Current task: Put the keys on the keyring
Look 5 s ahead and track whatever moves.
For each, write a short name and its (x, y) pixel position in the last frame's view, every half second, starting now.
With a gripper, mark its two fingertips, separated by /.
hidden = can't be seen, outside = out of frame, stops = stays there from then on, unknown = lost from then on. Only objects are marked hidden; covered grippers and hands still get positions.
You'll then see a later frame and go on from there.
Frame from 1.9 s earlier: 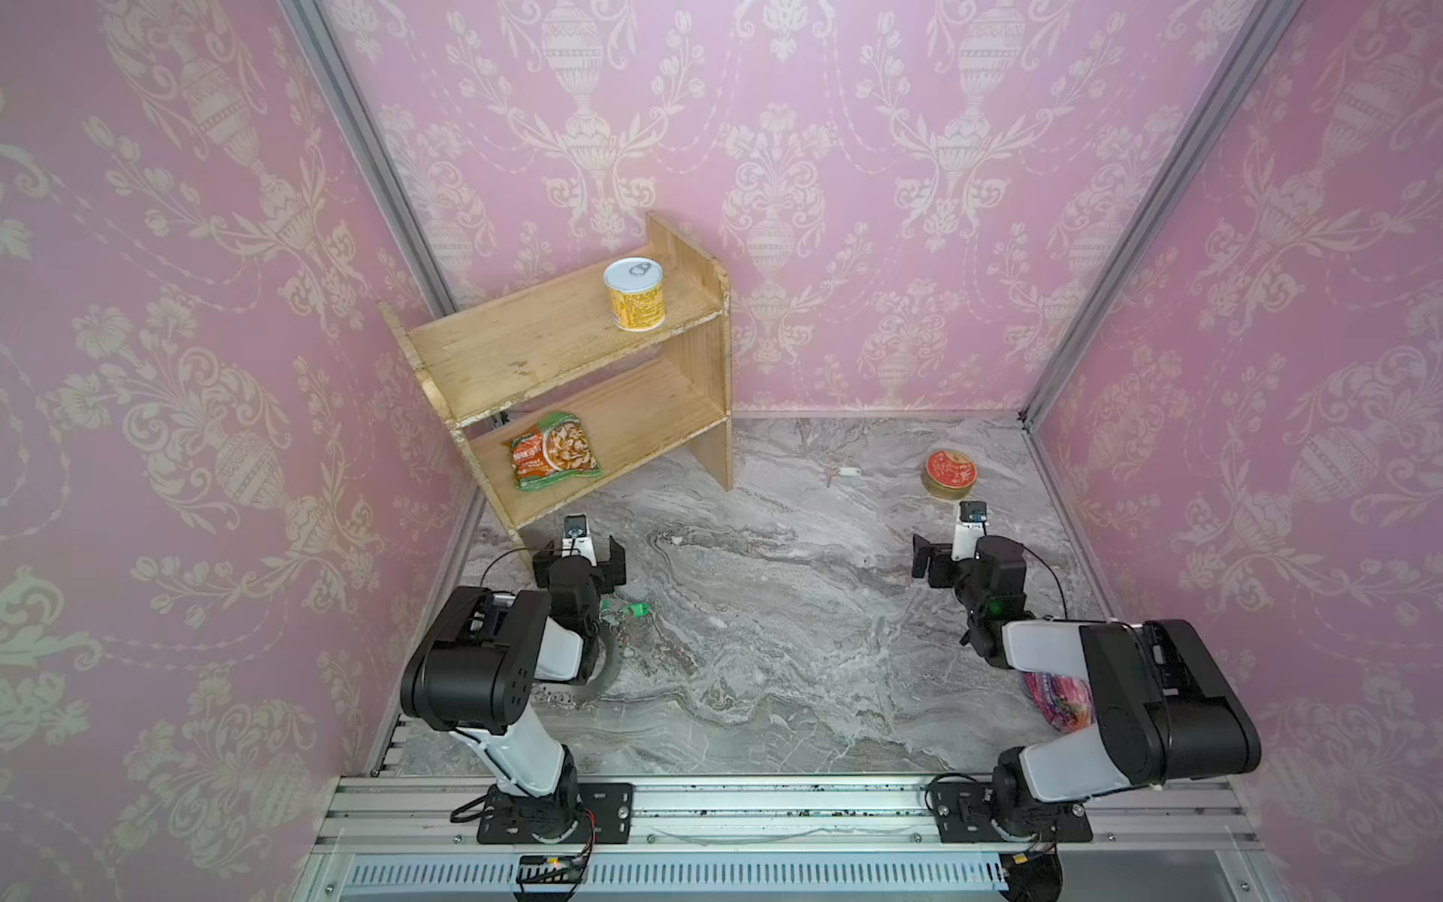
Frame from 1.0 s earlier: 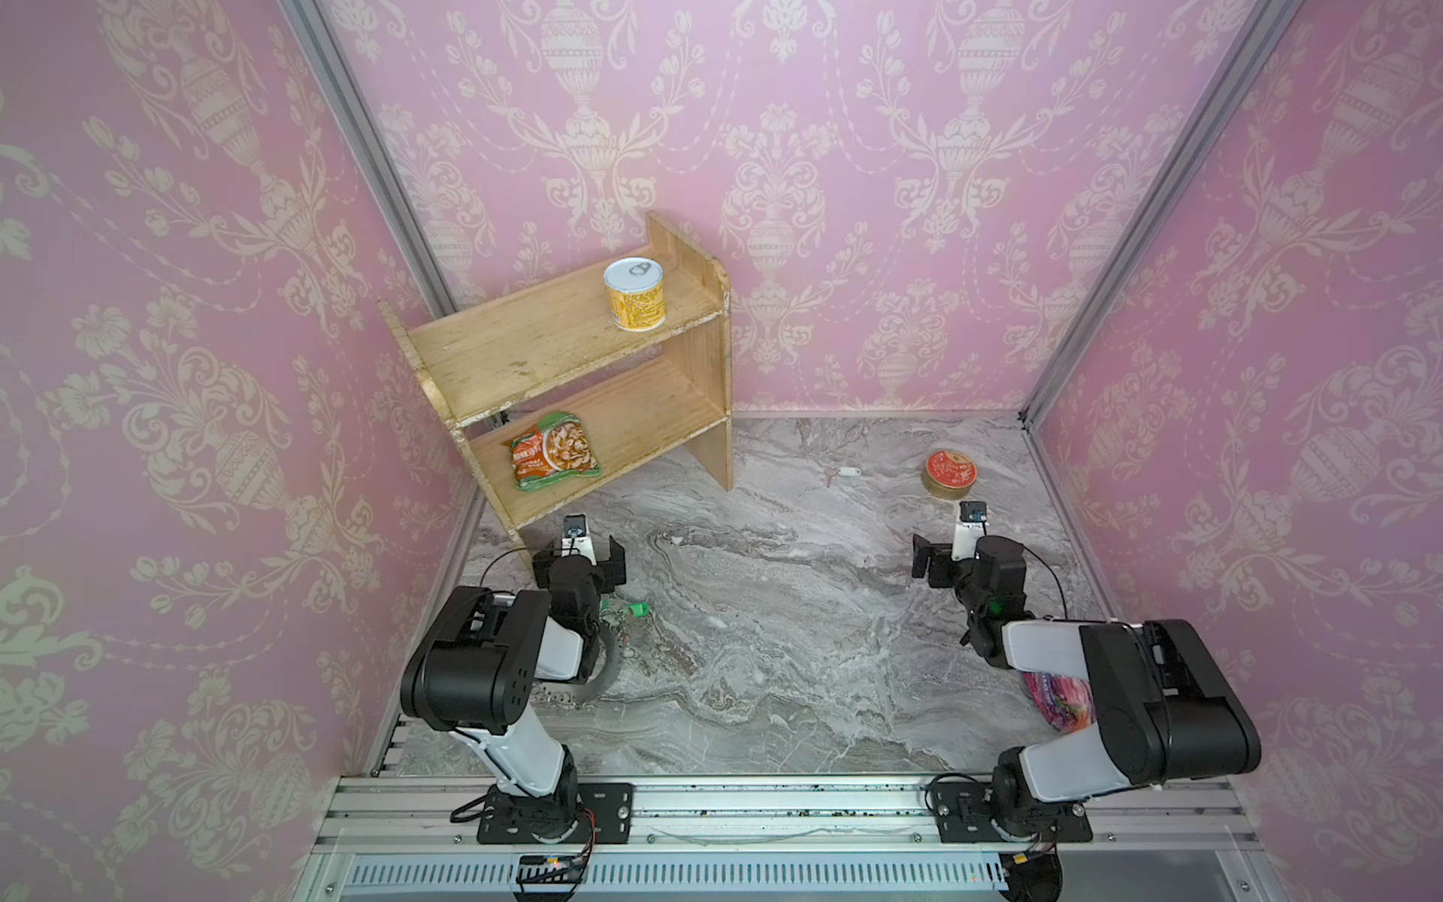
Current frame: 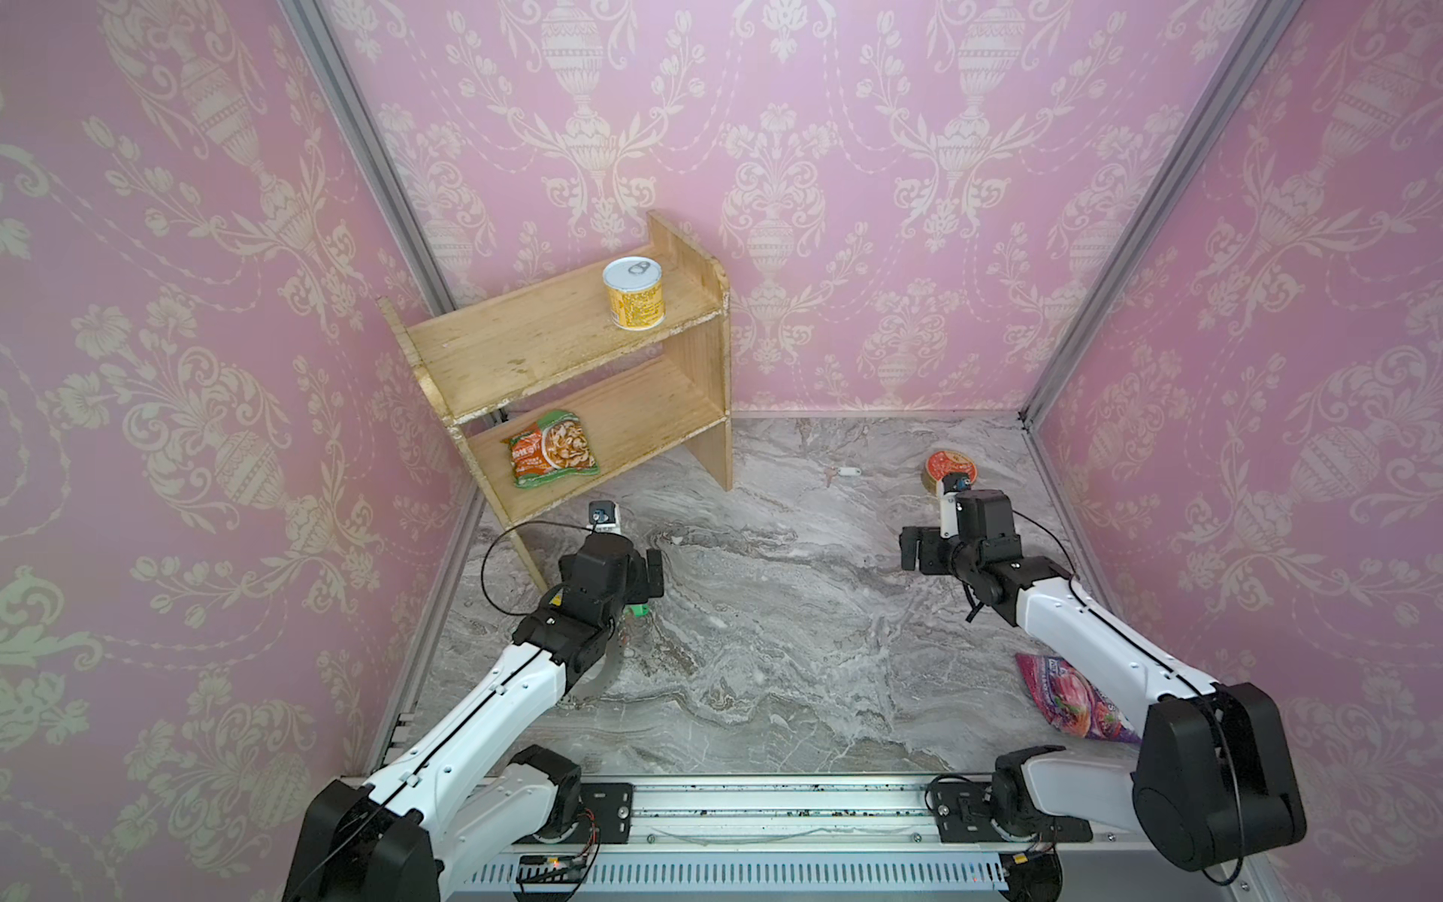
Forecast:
large metal keyring with coloured keys: (577, 645) (578, 645) (586, 642) (609, 639) (645, 623) (671, 612) (679, 611) stops
robot's left gripper: (593, 559)/(653, 556) (583, 642)/(640, 618) (593, 657)/(648, 633) (616, 642)/(668, 623) (699, 613)/(744, 608) (717, 605)/(758, 606) (731, 604)/(752, 608) (736, 593)/(752, 598) (732, 589)/(744, 594) (714, 585)/(726, 590) (714, 583)/(725, 588)

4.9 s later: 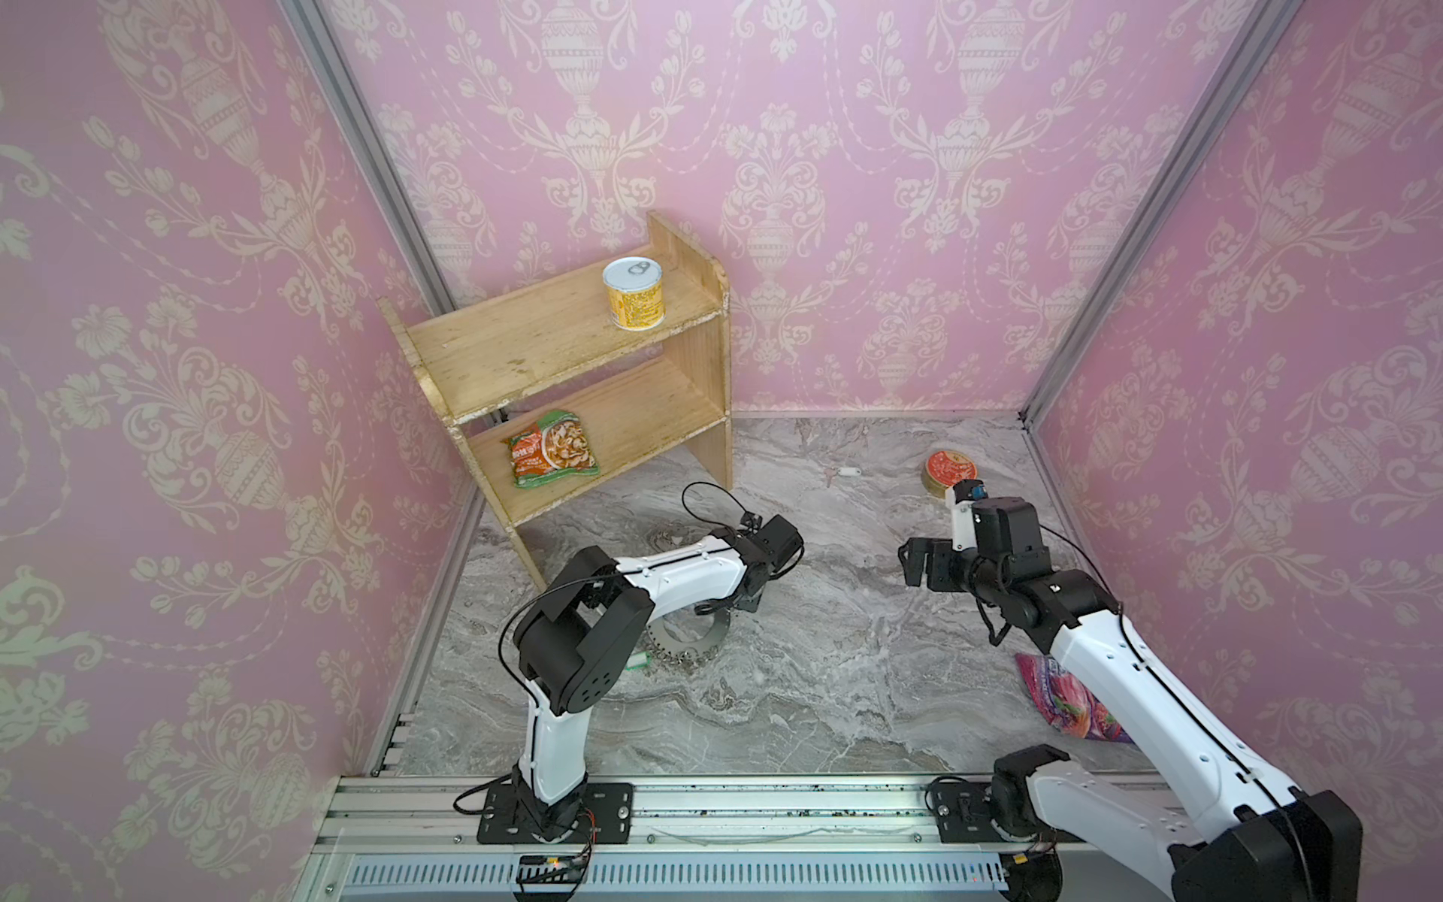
large metal keyring with coloured keys: (685, 607) (685, 607) (685, 607) (687, 607) (713, 602) (756, 608) (818, 599) (842, 590) (827, 588) (829, 586) (845, 586)
robot's left gripper: (714, 583)/(726, 588) (717, 585)/(725, 588) (722, 588)/(724, 589) (720, 586)/(720, 586) (726, 575)/(726, 575) (771, 571)/(772, 571) (824, 538)/(824, 539) (848, 541)/(848, 541) (859, 529)/(859, 530) stops
robot's right gripper: (900, 551)/(957, 553) (902, 551)/(959, 553) (903, 550)/(961, 553) (906, 549)/(964, 552) (903, 550)/(960, 552) (880, 547)/(930, 541) (858, 550)/(885, 515) (878, 540)/(884, 506) (878, 548)/(879, 531) stops

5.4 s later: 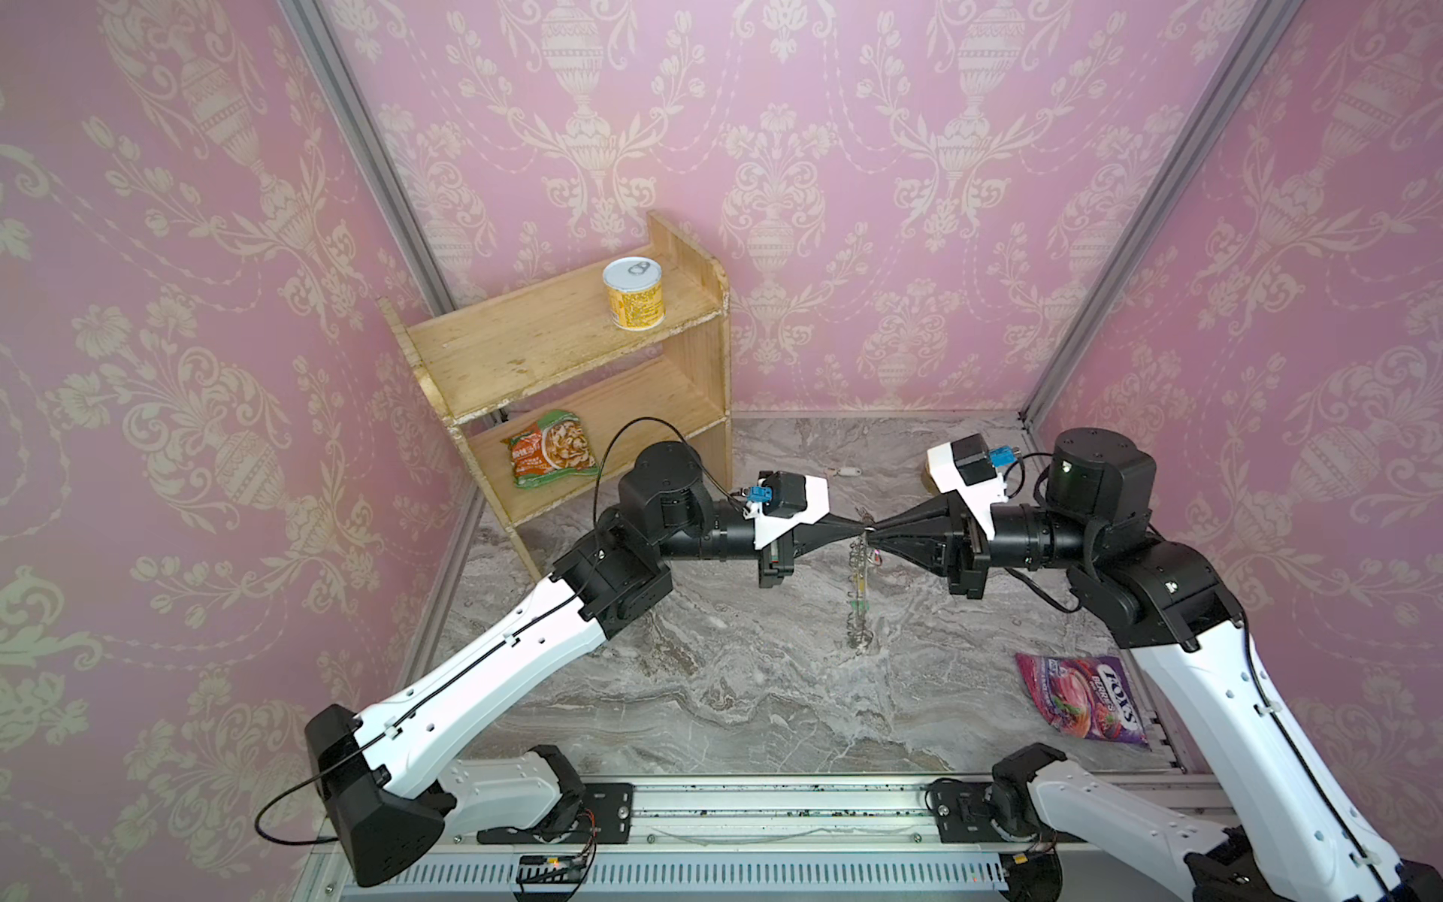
large metal keyring with coloured keys: (859, 586) (843, 604) (838, 593) (850, 585) (864, 580) (852, 574) (835, 580) (820, 621) (822, 620) (820, 620) (818, 602)
robot's left gripper: (862, 530)/(862, 530) (861, 530)/(861, 530) (853, 503)/(859, 531) (863, 503)/(867, 519) (873, 512)/(874, 520) (874, 521)/(874, 521) (838, 537)/(838, 537) (839, 566)/(839, 566) stops
robot's right gripper: (868, 538)/(868, 533) (867, 537)/(867, 536) (874, 525)/(874, 524) (885, 516)/(885, 516) (883, 516)/(883, 515) (882, 521)/(883, 516) (889, 569)/(900, 526) (860, 568)/(863, 542) (853, 575)/(855, 561) stops

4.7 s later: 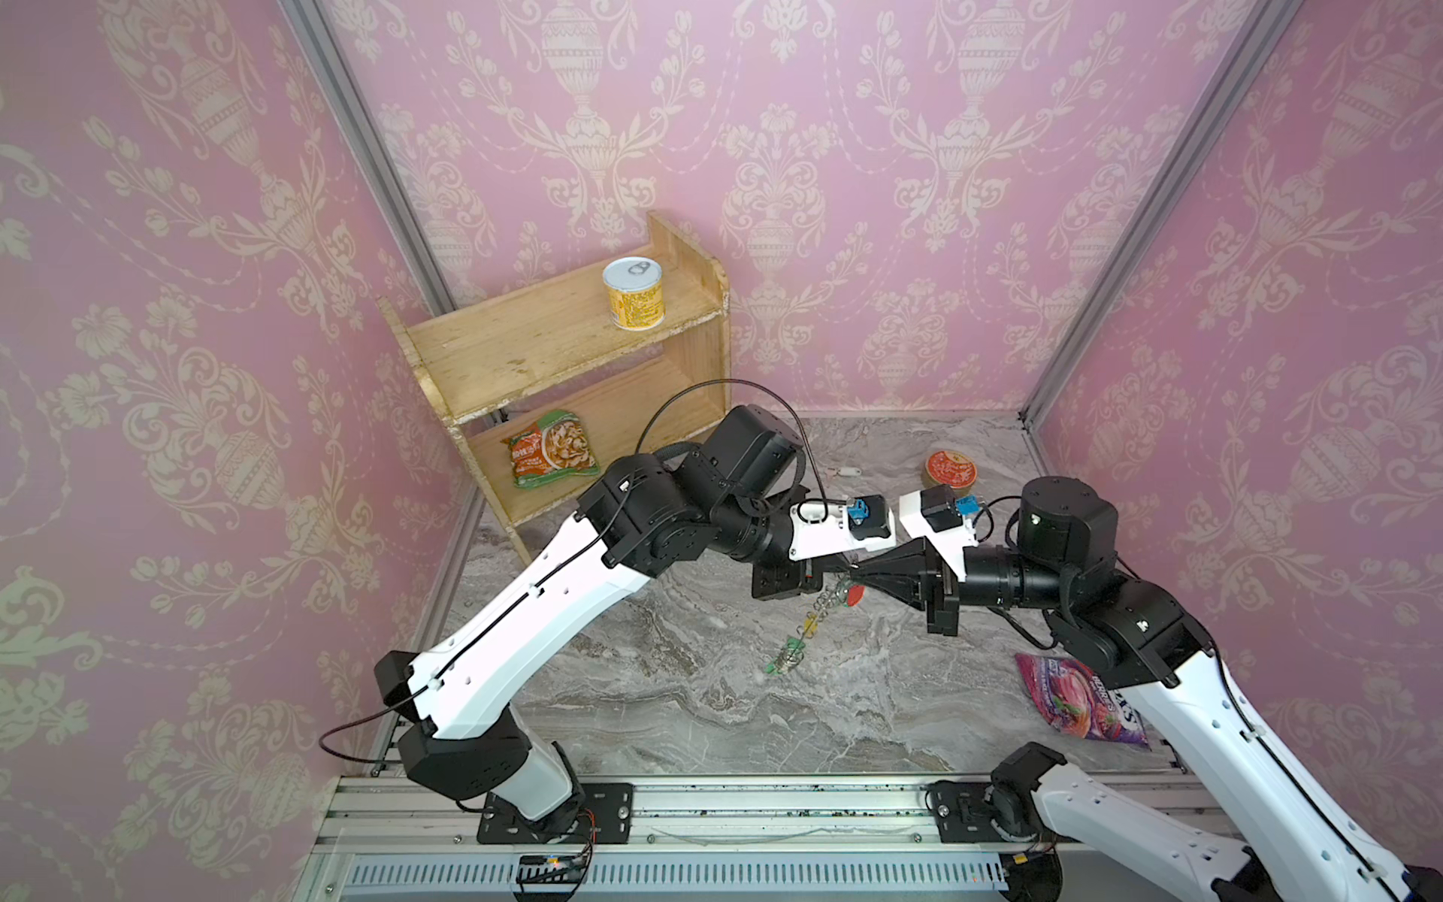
large metal keyring with coloured keys: (816, 616) (818, 593) (859, 607) (855, 592) (848, 597) (851, 602) (853, 602) (857, 608) (861, 613) (861, 602) (857, 577)
robot's left gripper: (845, 568)/(845, 569) (846, 552)/(848, 570) (853, 537)/(858, 559) (862, 538)/(866, 556) (864, 531)/(868, 544) (859, 519)/(867, 548) (858, 524)/(864, 542) (870, 540)/(872, 545) (873, 544)/(873, 544) (869, 535)/(869, 536) (866, 522)/(866, 522)
robot's right gripper: (851, 572)/(851, 572) (857, 569)/(857, 568) (874, 540)/(874, 539) (875, 539)/(875, 539) (872, 543)/(872, 542) (876, 538)/(876, 537) (880, 541)/(880, 540) (876, 545)/(876, 544) (880, 552)/(882, 526) (900, 564)/(911, 521) (893, 588)/(904, 547)

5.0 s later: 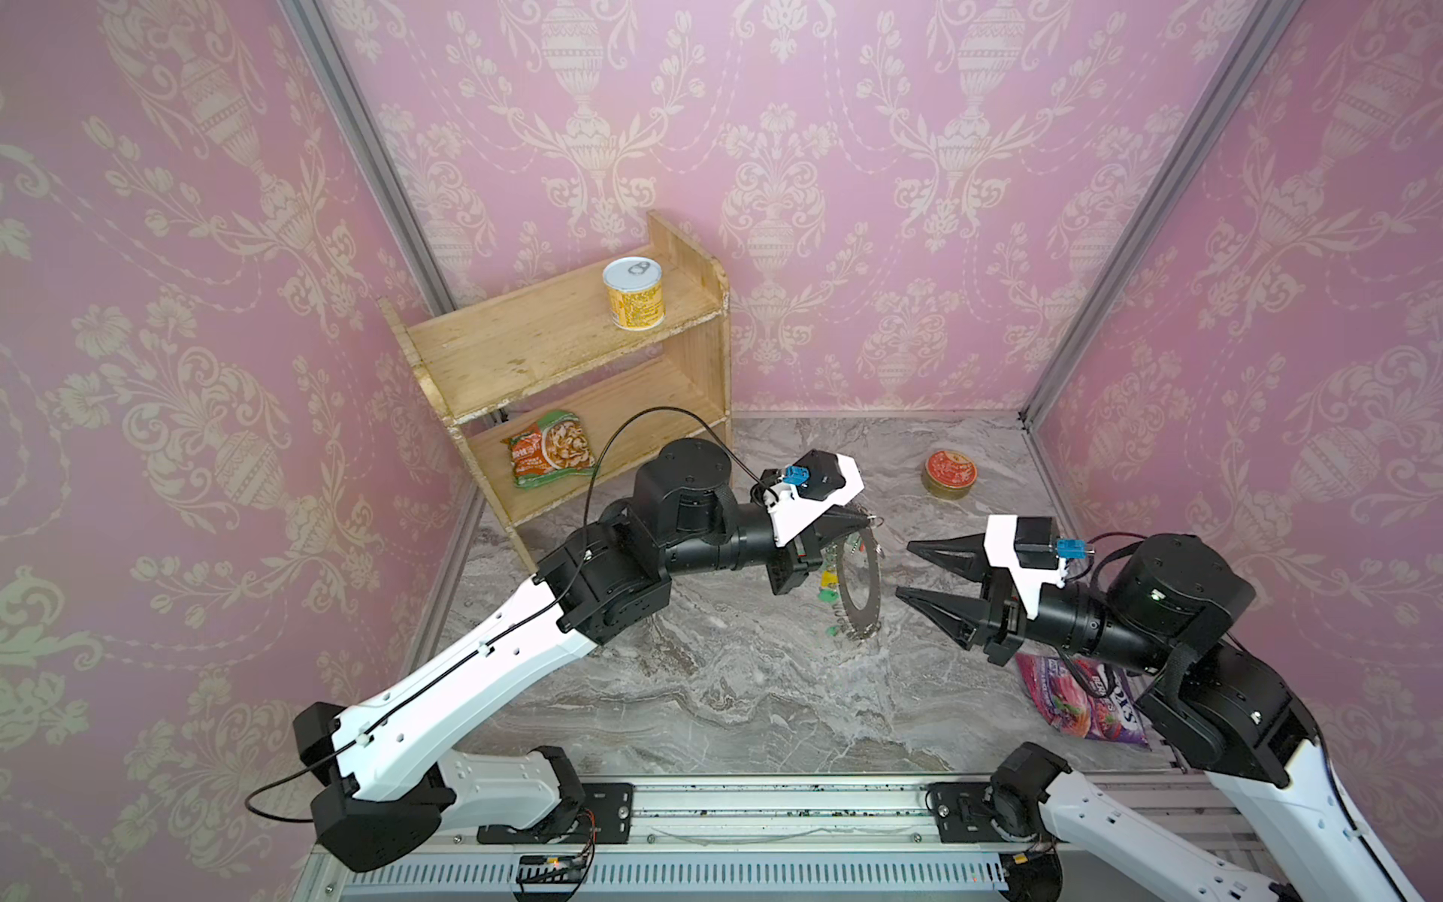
large metal keyring with coloured keys: (857, 577) (859, 569) (866, 579) (870, 589) (867, 592) (868, 593) (873, 582) (876, 582) (880, 588) (877, 591) (877, 609)
robot's left gripper: (866, 522)/(866, 522) (870, 521)/(871, 521) (870, 522)/(870, 522) (872, 525)/(872, 526) (874, 527)/(874, 527) (879, 529)/(879, 529) (884, 520)/(884, 521) (892, 522)/(892, 522) (898, 526)/(898, 526) (897, 526)/(897, 526) (842, 493)/(872, 547)
robot's right gripper: (893, 588)/(904, 547) (879, 577)/(890, 544) (891, 585)/(904, 547) (909, 586)/(921, 551) (890, 576)/(901, 545) (887, 565)/(898, 535) (883, 576)/(894, 544) (886, 569)/(897, 539) (895, 557)/(906, 532) stops

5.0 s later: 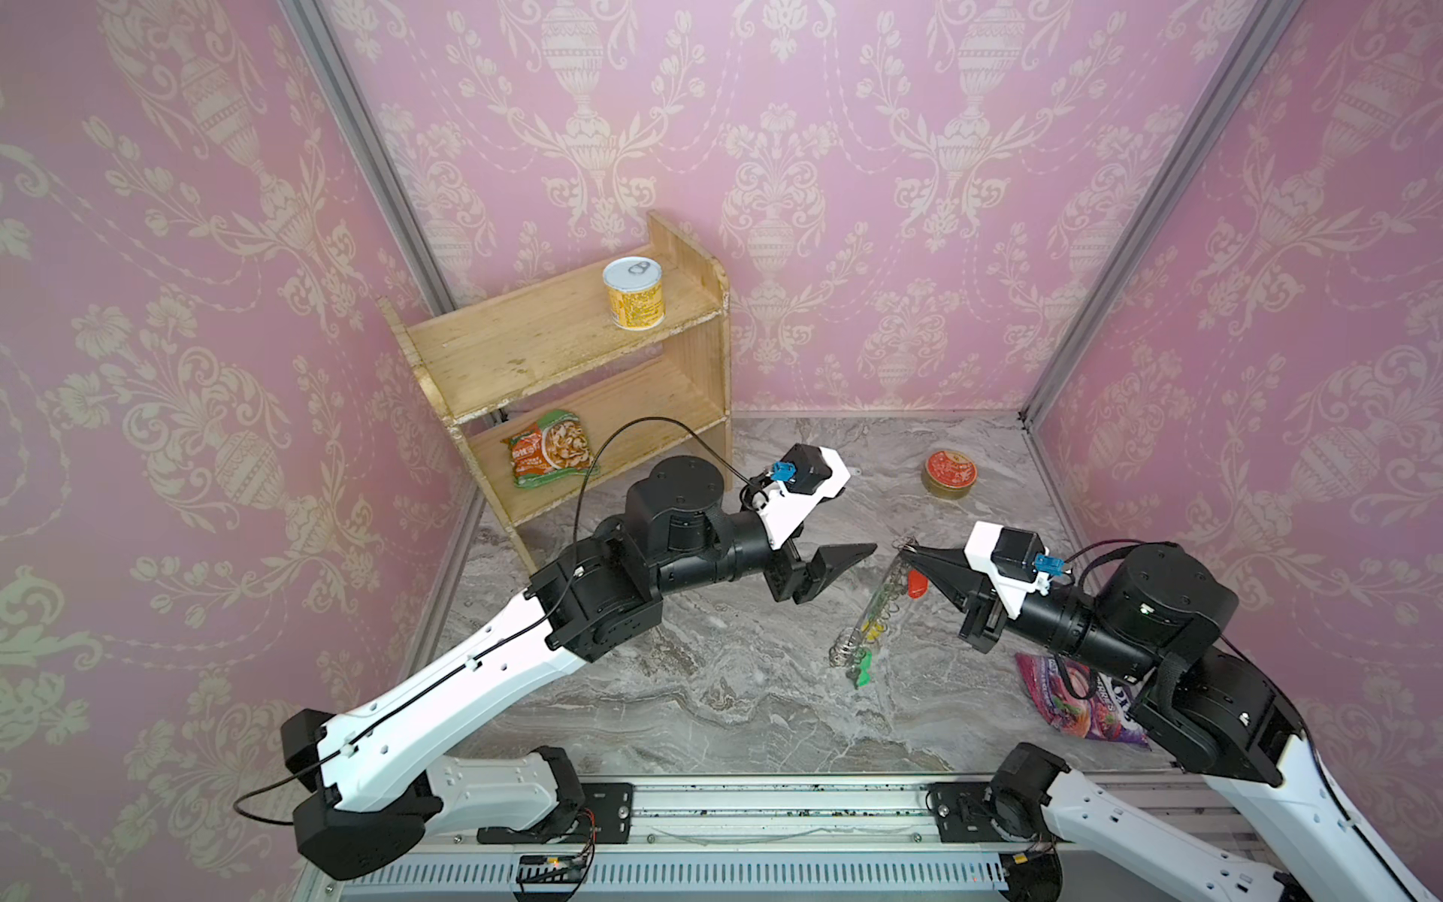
robot's left gripper: (842, 493)/(872, 548) (882, 519)/(893, 554) (896, 553)/(899, 571) (887, 542)/(893, 567) (897, 550)/(899, 563) (902, 558)/(902, 559) (903, 562)/(903, 562) (895, 570)/(895, 570) (890, 563)/(890, 568) (893, 546)/(899, 573) (909, 557)/(911, 570)

